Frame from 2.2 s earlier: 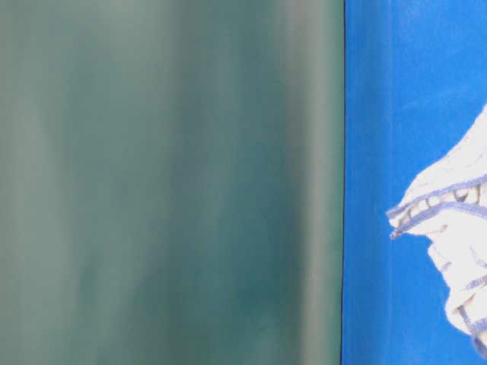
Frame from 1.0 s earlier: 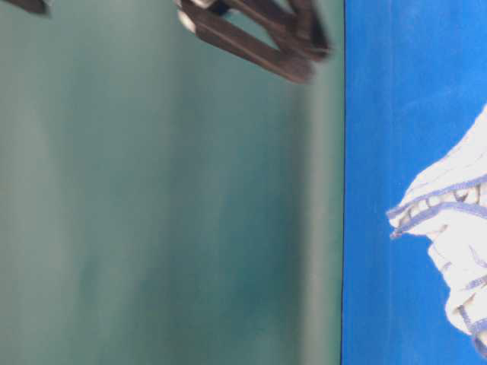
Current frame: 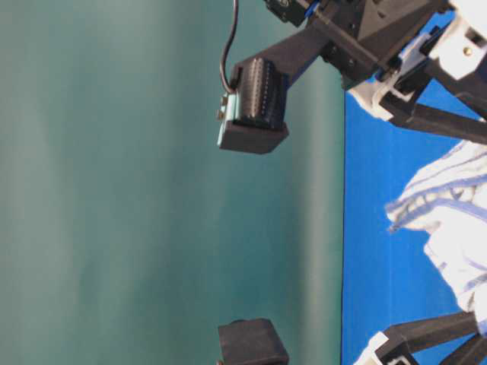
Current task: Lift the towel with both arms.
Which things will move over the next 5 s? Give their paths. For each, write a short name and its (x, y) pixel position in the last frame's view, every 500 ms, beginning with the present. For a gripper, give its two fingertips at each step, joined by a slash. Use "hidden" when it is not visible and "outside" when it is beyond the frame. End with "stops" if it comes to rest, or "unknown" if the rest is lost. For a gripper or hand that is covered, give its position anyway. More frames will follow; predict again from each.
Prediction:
white towel with blue stripes: (460, 222) (356, 210) (253, 197) (176, 191) (215, 209) (254, 228) (359, 233) (452, 231) stops
right gripper: (485, 148)/(485, 129) (357, 130)/(359, 115) (227, 112)/(231, 100) (122, 97)/(127, 88) outside outside outside (315, 113)/(326, 96) (456, 131)/(458, 114) (485, 150)/(485, 133) (485, 157)/(485, 151)
left gripper: (485, 312)/(485, 335) (361, 295)/(363, 313) (236, 278)/(239, 291) (134, 265)/(139, 274) outside outside outside (335, 304)/(355, 343) (460, 310)/(463, 335) (485, 306)/(485, 325) (485, 307)/(485, 316)

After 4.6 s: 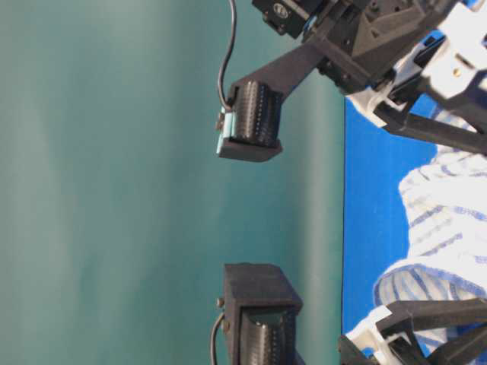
white towel with blue stripes: (452, 231) (452, 231) (318, 203) (199, 180) (145, 178) (91, 175) (302, 199) (455, 214) stops
right gripper: (485, 154)/(485, 137) (485, 158)/(485, 155) (237, 148)/(240, 143) (34, 140)/(40, 134) outside outside outside (112, 109)/(124, 96) (338, 91)/(366, 73) (463, 91)/(485, 75) (485, 97)/(485, 86)
left gripper: (485, 304)/(485, 323) (485, 307)/(485, 313) (228, 294)/(231, 301) (17, 283)/(22, 290) outside outside outside (153, 313)/(165, 334) (376, 333)/(385, 363) (485, 340)/(485, 363) (485, 340)/(485, 361)

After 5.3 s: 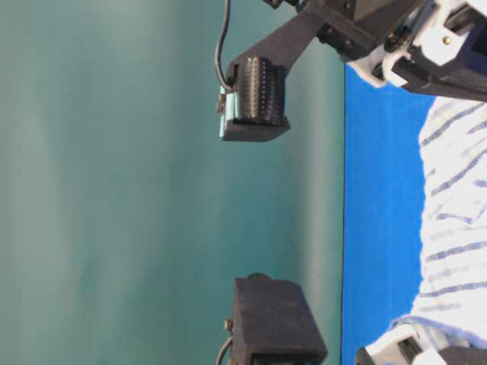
white towel with blue stripes: (457, 216) (373, 205) (230, 190) (97, 189) (82, 192) (321, 202) (452, 213) stops
right gripper: (485, 102)/(485, 97) (316, 101)/(320, 95) (108, 106)/(115, 100) outside outside outside outside (278, 88)/(300, 79) (424, 91)/(450, 81) (478, 92)/(485, 82) (475, 95)/(483, 90)
left gripper: (485, 348)/(485, 355) (308, 354)/(311, 358) (90, 342)/(96, 350) outside outside outside outside (290, 357)/(308, 363) (427, 359)/(447, 363) (478, 363)/(484, 363) (468, 363)/(476, 363)

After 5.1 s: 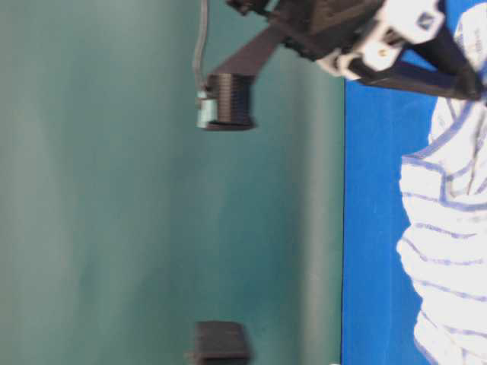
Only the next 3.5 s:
white towel with blue stripes: (450, 211) (357, 228) (226, 235) (86, 239) (87, 232) (224, 230) (363, 228) (450, 227)
right gripper: (475, 95)/(482, 91) (268, 101)/(275, 96) outside outside outside outside outside (97, 87)/(103, 82)
left gripper: (466, 363)/(475, 363) outside outside outside outside outside outside (103, 363)/(109, 363)

